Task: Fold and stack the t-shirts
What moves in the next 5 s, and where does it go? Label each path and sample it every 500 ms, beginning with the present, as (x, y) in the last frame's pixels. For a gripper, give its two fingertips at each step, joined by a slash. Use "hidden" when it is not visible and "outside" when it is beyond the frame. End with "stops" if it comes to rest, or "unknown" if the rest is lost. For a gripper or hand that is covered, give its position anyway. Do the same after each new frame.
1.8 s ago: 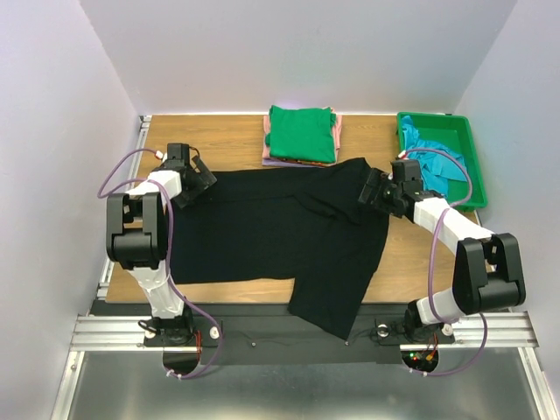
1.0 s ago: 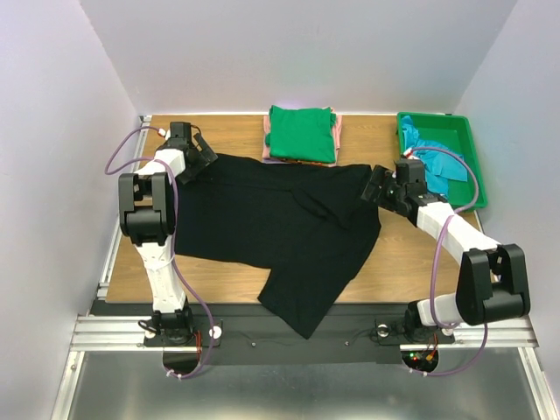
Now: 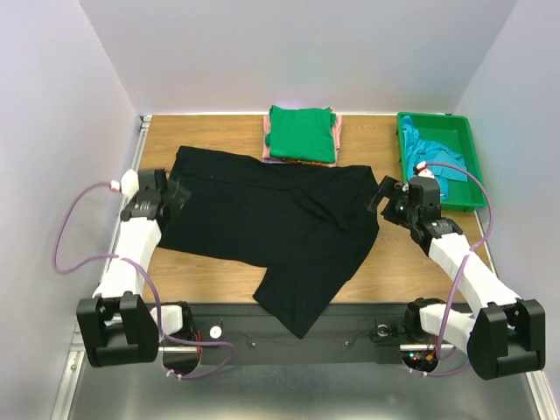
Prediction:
black t-shirt: (277, 224) (277, 224) (277, 224) (277, 224) (277, 222) (273, 216) (272, 211) (274, 204) (275, 199) stops
robot's left gripper: (164, 225)/(182, 200) (147, 255)/(158, 228) (146, 234)/(149, 229) (149, 229)/(149, 229) (149, 229)/(149, 228) (153, 225)/(153, 225) (154, 209)/(154, 209) (167, 188)/(167, 188) (173, 181)/(173, 181) (172, 184)/(172, 184) (165, 193)/(170, 184)
robot's right gripper: (365, 200)/(388, 211) (339, 211)/(363, 215) (293, 280)/(318, 266) (278, 324)/(294, 305) (288, 312)/(289, 311) (310, 269)/(310, 269) (322, 235)/(322, 235) (336, 208)/(336, 208) (336, 187)/(336, 187) (331, 176)/(331, 176) (331, 177)/(336, 175)

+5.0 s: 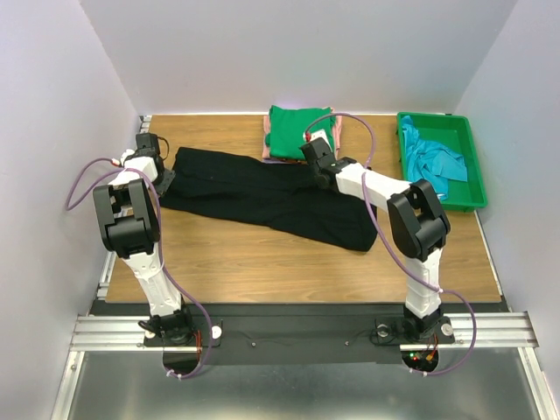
black t-shirt: (275, 196) (275, 196) (275, 198) (278, 206) (293, 212) (307, 216) (303, 219) stops
green plastic bin: (441, 161) (441, 161) (441, 161) (441, 161) (441, 159) (440, 155) (438, 145) stops
crumpled blue t-shirt: (431, 163) (431, 163) (431, 163) (431, 163) (431, 160) (431, 155) (429, 146) stops
robot's left gripper: (165, 193)/(170, 184) (164, 186)/(179, 162) (192, 190)/(209, 171) (190, 211)/(209, 191) (211, 227)/(230, 209) (248, 255)/(269, 240) (252, 281)/(274, 265) (242, 269)/(267, 253) (195, 254)/(215, 233) (204, 237)/(210, 230) (210, 233)/(210, 233)
robot's right gripper: (330, 177)/(336, 175) (320, 182)/(349, 178) (316, 221)/(343, 222) (324, 224)/(350, 231) (351, 211)/(376, 221) (370, 190)/(395, 199) (355, 173)/(378, 179) (355, 169)/(380, 173) (260, 257)/(285, 239) (225, 297)/(244, 276) (234, 285)/(238, 281)

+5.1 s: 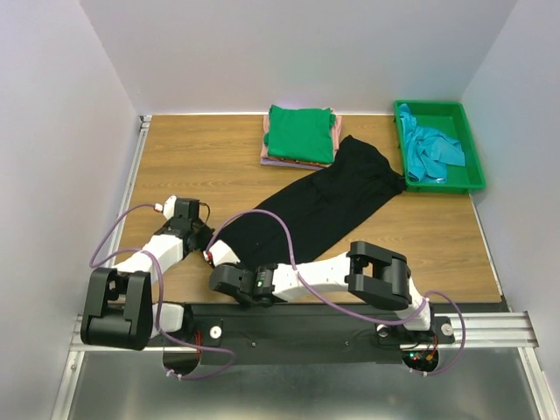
black t-shirt: (304, 219) (304, 219) (304, 219) (307, 217) (314, 213) (320, 206) (324, 203) (329, 200) stops
robot's left gripper: (210, 235)/(210, 235) (200, 251)/(210, 241) (203, 250)/(209, 244) (208, 238)/(208, 238) (225, 223)/(225, 223) (246, 199)/(246, 199) (264, 185)/(264, 185) (281, 170)/(281, 170) (301, 164)/(301, 164) (293, 169)/(316, 156) (248, 187)/(271, 172)
robot's right gripper: (236, 283)/(237, 281) (238, 282)/(238, 282) (238, 283)/(238, 283) (236, 280)/(236, 280) (253, 267)/(253, 266) (277, 242)/(277, 242) (293, 227)/(293, 227) (313, 210)/(313, 210) (336, 199)/(336, 199) (333, 195)/(361, 194) (287, 234)/(313, 221)

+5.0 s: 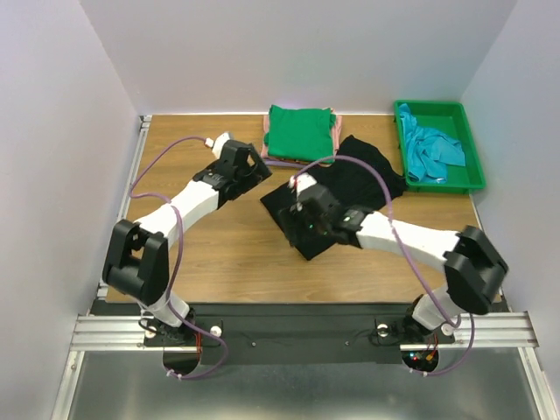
black t-shirt: (331, 198) (335, 196) (333, 204) (324, 218) (314, 230) (318, 228) (326, 220) (335, 214) (345, 209) (352, 208) (353, 208)
robot's left gripper: (248, 187)/(271, 172) (264, 204)/(270, 200) (265, 209)/(265, 209) (234, 239)/(234, 239) (224, 238)/(224, 238) (243, 205)/(243, 205) (278, 171)/(278, 171) (314, 162)/(314, 162) (339, 156)/(339, 156) (336, 159)/(361, 151) (336, 161)/(363, 158)
robot's right gripper: (287, 234)/(313, 221) (292, 250)/(311, 239) (300, 247)/(303, 245) (275, 285)/(278, 283) (267, 287)/(270, 285) (286, 255)/(290, 253) (325, 219)/(328, 219) (353, 214)/(357, 215) (369, 210)/(373, 211) (378, 200)/(403, 211) (363, 197)/(389, 206)

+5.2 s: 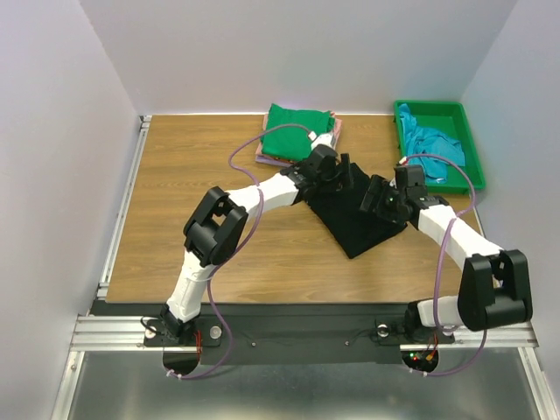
black t-shirt: (353, 208) (338, 215) (310, 227) (300, 231) (301, 230) (302, 225) (300, 204) (295, 153) (296, 128) (295, 134) (295, 134)
robot's left gripper: (328, 182)/(353, 180) (306, 217)/(330, 211) (284, 258)/(307, 249) (242, 249)/(262, 232) (253, 249)/(270, 237) (273, 233)/(273, 233) (270, 197)/(271, 197) (267, 117)/(267, 116) (276, 102)/(276, 102) (252, 106)/(274, 97) (262, 91)/(285, 82)
robot's right gripper: (356, 206)/(380, 216) (338, 210)/(361, 217) (291, 212)/(312, 210) (298, 200)/(322, 194) (310, 215)/(334, 209) (313, 215)/(315, 214) (316, 192)/(319, 191) (309, 138)/(312, 138) (317, 128)/(320, 128) (317, 129)/(343, 132) (325, 115)/(352, 118)

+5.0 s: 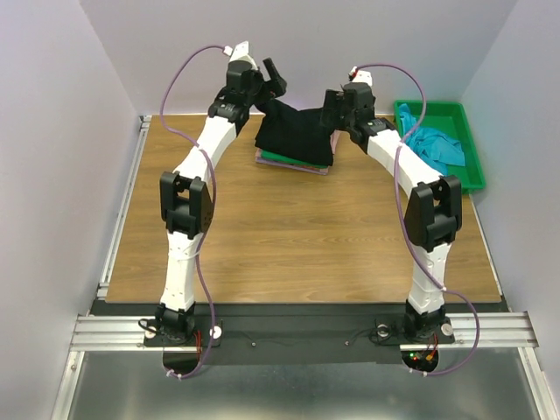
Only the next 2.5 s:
robot's left gripper: (262, 91)/(285, 82) (279, 112)/(298, 105) (263, 122)/(280, 112) (230, 83)/(254, 72) (206, 206)/(231, 193) unknown
robot's right gripper: (325, 115)/(352, 118) (303, 111)/(327, 114) (311, 125)/(332, 130) (342, 90)/(369, 96) (361, 202)/(384, 211) unknown

